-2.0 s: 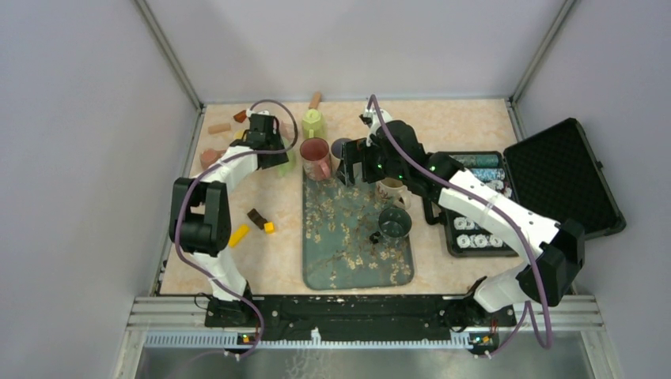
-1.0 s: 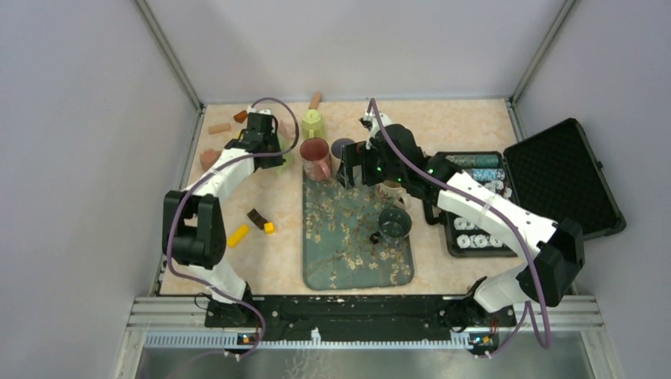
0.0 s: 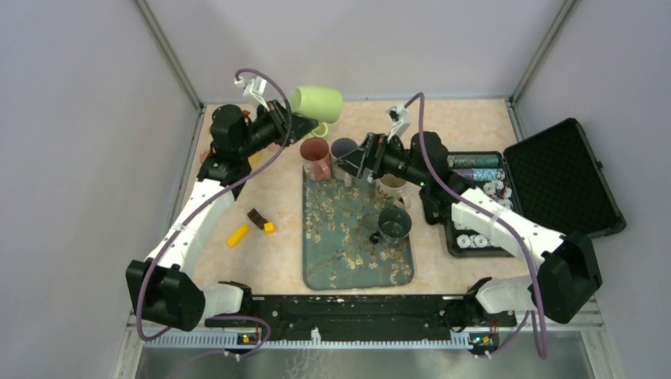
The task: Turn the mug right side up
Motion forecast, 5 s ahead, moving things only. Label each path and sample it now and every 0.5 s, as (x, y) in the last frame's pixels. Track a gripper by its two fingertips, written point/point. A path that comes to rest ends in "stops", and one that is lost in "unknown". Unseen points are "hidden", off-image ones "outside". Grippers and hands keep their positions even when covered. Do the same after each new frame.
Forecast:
light green mug: (317, 105) (334, 109) (348, 114) (351, 122) (352, 131) (352, 139) (354, 156) (356, 176) (358, 196) (359, 197) hidden
robot's left gripper: (314, 122)/(316, 121) (339, 126)/(339, 126) (349, 133)/(349, 133) (349, 135)/(349, 136) (347, 143)/(351, 144) (333, 155)/(346, 157) (290, 155)/(315, 156) (281, 163)/(307, 163) stops
robot's right gripper: (334, 161)/(352, 158) (340, 149)/(348, 146) (341, 146)/(345, 145) (343, 146)/(343, 145) (344, 152)/(345, 152) (349, 166)/(351, 167) (352, 190)/(354, 189) (358, 215)/(360, 215) (363, 216)/(366, 215) (365, 216)/(368, 216) (359, 217)/(374, 213)

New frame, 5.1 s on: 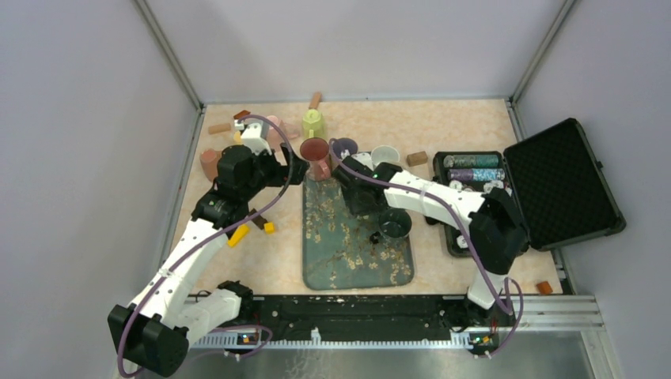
yellow mug: (246, 149) hidden hidden (246, 149) (246, 149) (246, 149) (247, 142) (248, 131) (249, 120) (255, 112) (260, 107)
robot's left gripper: (281, 163)/(307, 163) (267, 155)/(295, 150) (237, 158)/(263, 146) (237, 154)/(254, 149) (242, 157)/(253, 154) (248, 155)/(250, 155) (248, 156)/(251, 155) (245, 140)/(248, 139) (248, 132)/(250, 131) (254, 125)/(257, 124) (259, 121)/(261, 120)
robot's right gripper: (355, 214)/(373, 210) (338, 197)/(368, 187) (342, 175)/(371, 164) (346, 182)/(374, 170) (346, 182)/(374, 170) (346, 183)/(374, 171) (345, 183)/(372, 172) (343, 182)/(371, 172) (339, 181)/(366, 172) (335, 183)/(362, 175) (330, 171)/(357, 163)

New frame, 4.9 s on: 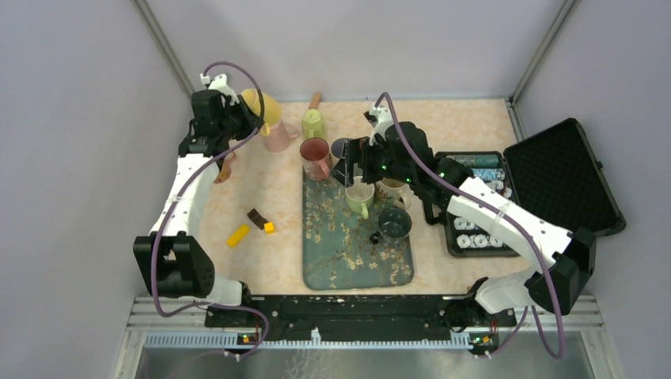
yellow mug: (260, 108) (274, 102) (302, 100) (326, 103) (328, 107) (329, 110) (328, 112) (330, 120) (333, 136) (319, 169) (329, 218)
robot's left gripper: (259, 122)/(262, 121) (273, 115)/(276, 114) (302, 116)/(303, 116) (324, 121)/(324, 121) (328, 124)/(327, 124) (329, 128)/(329, 128) (329, 131)/(329, 131) (331, 139)/(332, 138) (307, 149)/(322, 150) (254, 170)/(282, 167) (238, 189)/(268, 184)
robot's right gripper: (331, 172)/(358, 164) (318, 165)/(342, 158) (313, 139)/(330, 137) (312, 135)/(321, 135) (317, 140)/(321, 140) (322, 143)/(325, 143) (322, 145)/(324, 145) (326, 150)/(327, 150) (334, 167)/(337, 166) (326, 191)/(329, 190) (328, 211)/(330, 210)

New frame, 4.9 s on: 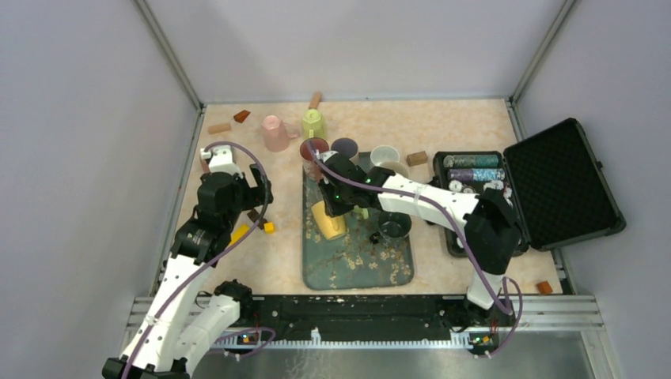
yellow mug: (329, 219) (328, 212) (327, 211) (326, 211) (326, 209) (326, 209) (326, 208) (325, 207) (322, 206) (323, 203) (317, 196)
robot's left gripper: (238, 188)/(268, 183) (251, 194)/(280, 189) (289, 200)/(308, 190) (305, 207)/(318, 196) (309, 205)/(318, 198) (313, 207)/(316, 205) (315, 206)/(315, 206) (314, 203)/(314, 203) (314, 205)/(314, 205) stops
robot's right gripper: (328, 212)/(331, 210) (326, 206)/(329, 205) (316, 198)/(318, 197) (314, 208)/(316, 207) (310, 213)/(312, 212) (309, 214)/(311, 212) (306, 218)/(312, 213) (303, 220)/(319, 206) (329, 211)/(349, 197) (332, 216)/(353, 202) (331, 214)/(353, 201)

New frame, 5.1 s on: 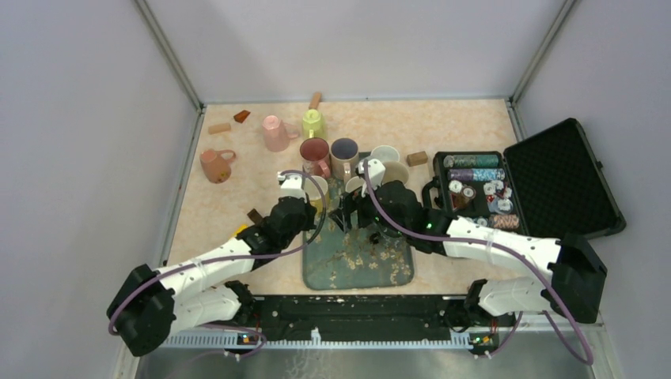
pale pink mug: (276, 133) (276, 133) (276, 133) (276, 133) (276, 133) (276, 133) (275, 136) (272, 143) (262, 144) stops
robot's left gripper: (313, 209)/(313, 209) (301, 217)/(316, 217) (287, 198)/(316, 197) (262, 156)/(289, 144) (260, 128)/(284, 117) (258, 114)/(283, 108) (258, 123)/(283, 119) (249, 136)/(274, 132) (240, 152)/(265, 145) (258, 155)/(275, 146) (268, 154)/(272, 152)
robot's right gripper: (331, 213)/(352, 199) (330, 215)/(353, 200) (333, 211)/(358, 196) (332, 211)/(356, 196) (330, 212)/(353, 195) (327, 215)/(349, 198) (323, 218)/(345, 200) stops

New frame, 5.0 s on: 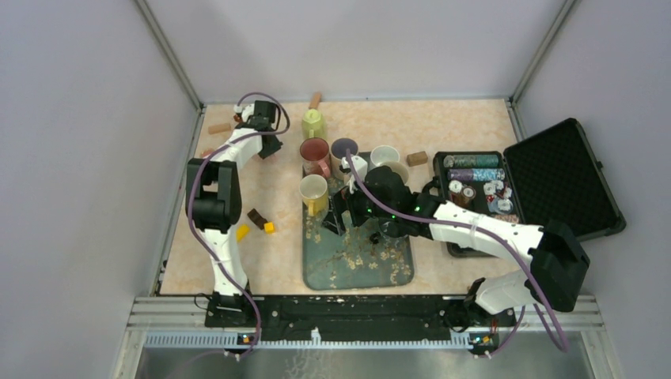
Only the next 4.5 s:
pale pink mug: (260, 146) (260, 144) (260, 134) (269, 107) (286, 102) (300, 105) (311, 110) (317, 113) (317, 116) (317, 119)
robot's left gripper: (268, 154)/(272, 152) (270, 155)/(273, 153) (270, 141)/(273, 139) (274, 120)/(277, 119) (299, 104)/(301, 102) (315, 107)/(315, 106) (329, 117)/(330, 117) (332, 119)/(332, 118) (336, 120)/(337, 119) (331, 125)/(337, 120)
robot's right gripper: (322, 223)/(343, 206) (322, 221)/(344, 205) (321, 198)/(346, 187) (327, 162)/(348, 158) (320, 150)/(334, 152) (317, 135)/(328, 138) (310, 141)/(329, 136) (318, 136)/(331, 133) (320, 139)/(325, 138) (320, 144)/(323, 143)

